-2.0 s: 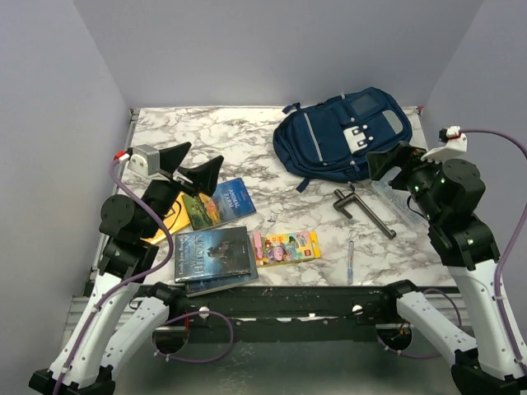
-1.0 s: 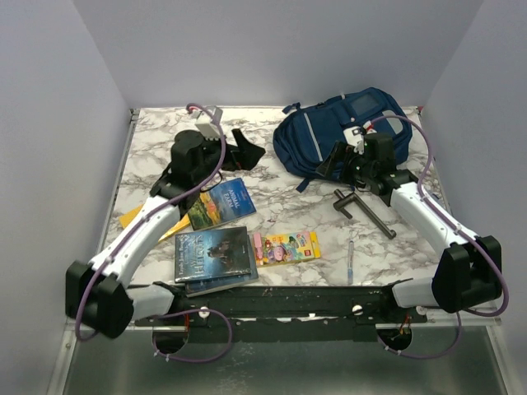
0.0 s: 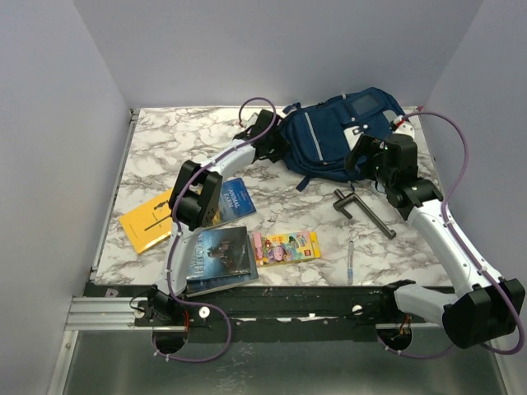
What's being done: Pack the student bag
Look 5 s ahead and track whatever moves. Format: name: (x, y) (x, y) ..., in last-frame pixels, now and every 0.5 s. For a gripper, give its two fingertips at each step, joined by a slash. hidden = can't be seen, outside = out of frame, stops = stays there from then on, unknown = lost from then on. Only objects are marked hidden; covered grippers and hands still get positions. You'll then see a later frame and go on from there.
navy blue backpack: (343, 136) (331, 134) (288, 135) (286, 138) (280, 139) (278, 142) (282, 147) (283, 149) stops
robot's left gripper: (283, 154)/(288, 148) (267, 132)/(267, 132) (237, 130)/(237, 130) (233, 133)/(233, 133) (212, 156)/(229, 138) (238, 164)/(249, 147) (237, 172)/(241, 170) (235, 169)/(239, 167) (236, 173)/(240, 171) (238, 174)/(241, 171) (241, 176)/(245, 173)
robot's right gripper: (349, 156)/(376, 165) (342, 158)/(368, 166) (312, 156)/(334, 157) (266, 177)/(286, 160) (272, 172)/(272, 172) (266, 179)/(273, 175) (297, 152)/(316, 154) (326, 148)/(333, 154) (325, 149)/(334, 155) (316, 158)/(322, 164) (302, 163)/(302, 163)

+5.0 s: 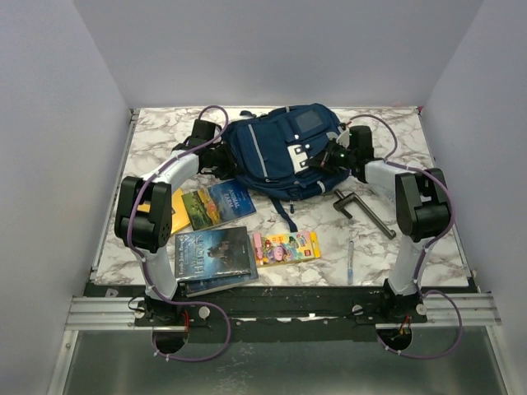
light blue pen: (351, 263) (351, 263) (351, 263) (351, 263) (351, 263) (351, 263) (351, 263) (344, 259) (324, 191) (324, 168) (326, 164)
robot's left gripper: (241, 175)/(245, 173) (241, 178)/(245, 176) (232, 178)/(247, 168) (260, 157)/(274, 149) (292, 154)/(304, 147) (284, 177)/(297, 170) (283, 178)/(297, 171) (289, 163)/(307, 160) (304, 169)/(323, 177) (308, 167)/(321, 178) (305, 171)/(318, 180)
robot's right gripper: (306, 164)/(306, 164) (276, 176)/(278, 175) (274, 179)/(288, 177) (274, 172)/(287, 172) (302, 186)/(319, 188) (343, 241)/(355, 244) (347, 251)/(355, 253) (349, 252)/(349, 252) (331, 190)/(331, 190) (330, 157)/(330, 157) (337, 155)/(337, 155)

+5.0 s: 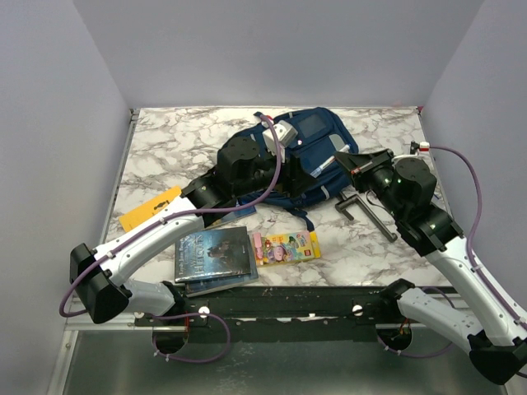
light blue pen: (326, 164) (325, 163) (325, 163) (323, 161) (315, 155) (289, 151) (257, 158) (248, 160) (239, 160) stops
robot's left gripper: (306, 172)/(317, 180) (309, 172)/(313, 175) (307, 171)/(314, 176) (310, 173)/(312, 175) (299, 161)/(301, 162) (269, 157)/(271, 157) (249, 168)/(251, 168) (242, 168)/(244, 168) (233, 168)/(235, 167) stops
robot's right gripper: (337, 155)/(337, 155) (335, 155)/(335, 155) (334, 156)/(334, 156) (334, 154)/(334, 155) (338, 173)/(352, 190) (329, 190)/(356, 198) (301, 204)/(327, 201) (289, 196)/(313, 191) (289, 181)/(304, 176) (296, 176)/(313, 171) (291, 170)/(311, 166)

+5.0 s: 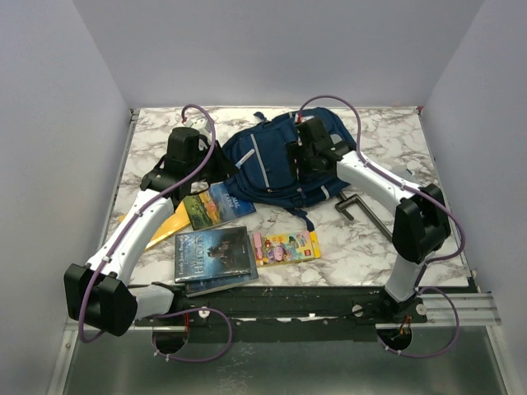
light blue pen: (241, 162) (242, 162) (242, 162) (245, 163) (247, 163) (250, 164) (251, 163) (261, 165) (280, 167) (289, 168) (295, 164)
robot's left gripper: (236, 170)/(237, 169) (236, 170)/(238, 170) (236, 170)/(238, 170) (241, 172)/(242, 172) (242, 172)/(243, 172) (242, 172)/(244, 172) (242, 172)/(244, 171) (242, 172)/(244, 172) (277, 170)/(278, 169) (278, 174)/(279, 173) (291, 166)/(292, 165)
robot's right gripper: (293, 171)/(313, 167) (283, 163)/(291, 164) (266, 178)/(280, 180) (290, 153)/(312, 152) (316, 167)/(336, 163) (303, 175)/(323, 168) (302, 173)/(315, 167) (311, 166)/(311, 166) (313, 161)/(313, 161) (310, 160)/(310, 160) (305, 158)/(305, 158)

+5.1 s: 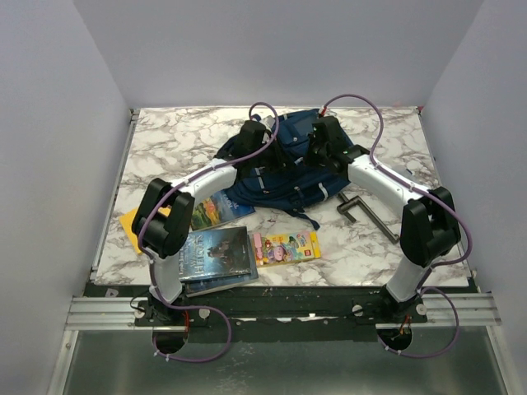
pink highlighter: (258, 245) (258, 245) (258, 245) (258, 245) (258, 245) hidden hidden hidden hidden (276, 206) (276, 208)
robot's left gripper: (294, 166)/(295, 166) (300, 158)/(302, 158) (285, 165)/(298, 161) (261, 178)/(279, 175) (221, 168)/(246, 170) (217, 175)/(243, 176) (217, 174)/(243, 176) (218, 174)/(243, 176) (248, 183)/(261, 182) (270, 199)/(274, 198) (273, 204)/(276, 202)
robot's right gripper: (304, 159)/(304, 159) (304, 159)/(304, 159) (304, 160)/(304, 160) (301, 163)/(310, 163) (272, 204)/(294, 198) (255, 253)/(270, 247) (256, 253)/(268, 248) (266, 244)/(268, 243) (282, 214)/(285, 212) (284, 214)/(286, 212) (285, 218)/(288, 215)

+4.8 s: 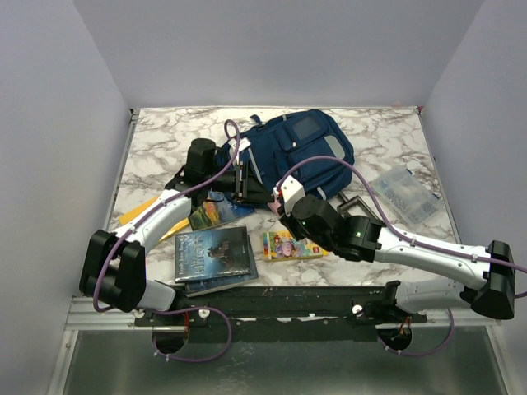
pink highlighter: (276, 207) (277, 208) (244, 182) (228, 174) (238, 176) (245, 174) (253, 168) (258, 167) (263, 168) (268, 169) (286, 169)
robot's left gripper: (271, 201)/(275, 199) (276, 207)/(278, 207) (244, 181)/(244, 181) (224, 174)/(225, 174) (230, 175)/(231, 174) (243, 168)/(244, 168) (247, 167)/(248, 167) (255, 163)/(255, 162) (258, 166)/(259, 165) (261, 167)/(262, 167) (284, 165)/(284, 164)
robot's right gripper: (284, 217)/(287, 215) (285, 217)/(288, 214) (290, 208)/(312, 195) (297, 164)/(307, 162) (296, 167)/(304, 164) (296, 166)/(299, 165) (297, 163)/(298, 162) (294, 166)/(303, 163) (297, 172)/(306, 169) (305, 168)/(305, 168) (309, 168)/(309, 168)

